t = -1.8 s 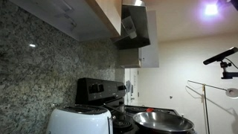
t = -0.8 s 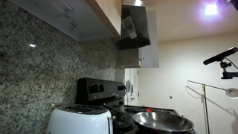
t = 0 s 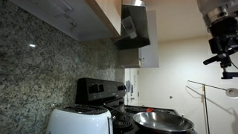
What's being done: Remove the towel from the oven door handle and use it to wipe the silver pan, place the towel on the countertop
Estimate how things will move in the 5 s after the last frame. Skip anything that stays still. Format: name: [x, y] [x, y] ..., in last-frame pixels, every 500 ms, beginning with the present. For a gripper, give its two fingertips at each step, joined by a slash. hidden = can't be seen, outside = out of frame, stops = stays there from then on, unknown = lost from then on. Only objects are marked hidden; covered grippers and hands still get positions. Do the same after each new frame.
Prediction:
gripper: outside/[228, 64] outside/[226, 87] outside/[219, 99] outside/[218, 99] outside/[218, 99] outside/[207, 111] [234, 130]/[204, 126] outside outside outside outside

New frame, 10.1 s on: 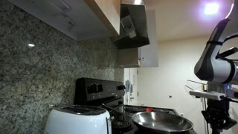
green-grey towel: hidden hidden hidden [218, 128] [215, 122] [211, 122] [206, 118] [201, 103] [196, 91] [194, 92] [194, 92]
gripper: outside [220, 132]/[219, 132] [221, 133]/[220, 133] [219, 117]/[218, 117] [214, 106]/[213, 106] [207, 112]/[206, 111] [201, 104]/[200, 104] [193, 73]/[192, 73] [186, 56]/[186, 56] [183, 51]/[183, 50] [184, 51]/[183, 51]

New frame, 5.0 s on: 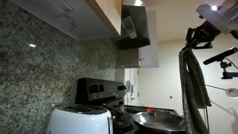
green-grey towel: [194, 92] [184, 90] [174, 87] [166, 91] [161, 104] [162, 108] [163, 111] [165, 117] [169, 122] [171, 122] [172, 123]
gripper: [184, 51]/[183, 51] [182, 43]/[182, 43] [174, 31]/[174, 31] [162, 53]/[162, 53] [163, 73]/[163, 73] [164, 79]/[164, 79] [164, 81]/[163, 81] [162, 92]/[162, 91] [168, 113]/[167, 112] [170, 114]/[170, 114] [169, 112]/[168, 111]

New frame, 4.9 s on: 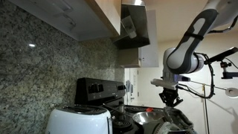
green-grey towel: [172, 122] [171, 123] [163, 127] [163, 126] [164, 124] [165, 123] [164, 121] stops
gripper: [170, 112]/[169, 112] [169, 113]/[168, 113] [164, 126]/[163, 126] [161, 122]/[160, 122] [161, 111]/[161, 111] [167, 109]/[167, 109] [166, 107]/[166, 107] [162, 107]/[162, 107] stops

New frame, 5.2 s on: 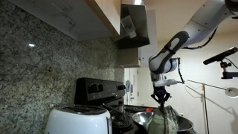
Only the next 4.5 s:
gripper: [163, 108]/[162, 108] [164, 108]/[163, 108] [167, 108]/[166, 108] [167, 108]/[166, 108] [167, 108]/[166, 108] [166, 112]/[165, 112] [163, 120]/[163, 121] [162, 123]/[162, 123] [158, 124]/[159, 125] [157, 117]/[158, 117]

